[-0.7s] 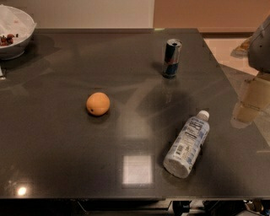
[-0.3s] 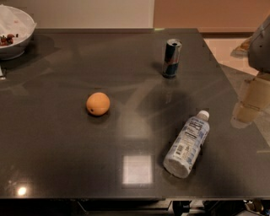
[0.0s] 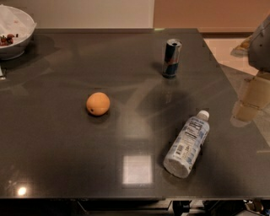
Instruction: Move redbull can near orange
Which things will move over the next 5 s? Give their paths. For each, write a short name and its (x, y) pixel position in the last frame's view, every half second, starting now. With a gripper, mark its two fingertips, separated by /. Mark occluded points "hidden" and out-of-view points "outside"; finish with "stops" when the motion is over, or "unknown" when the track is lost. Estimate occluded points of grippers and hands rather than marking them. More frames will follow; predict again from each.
Red Bull can: (172, 59) (172, 59) (172, 59) (172, 59) (172, 59) (172, 59) (172, 58) (166, 57) (159, 56) (147, 64) (136, 74)
robot gripper: (236, 123)/(233, 53) (217, 101)/(222, 43) (202, 88)/(210, 40) (189, 79)/(198, 39) (175, 70)/(186, 39) (172, 66)/(181, 42) (169, 62)/(176, 48) (163, 60)/(170, 47) (157, 58)/(163, 47) (146, 67)/(151, 55) (136, 77)/(141, 64)

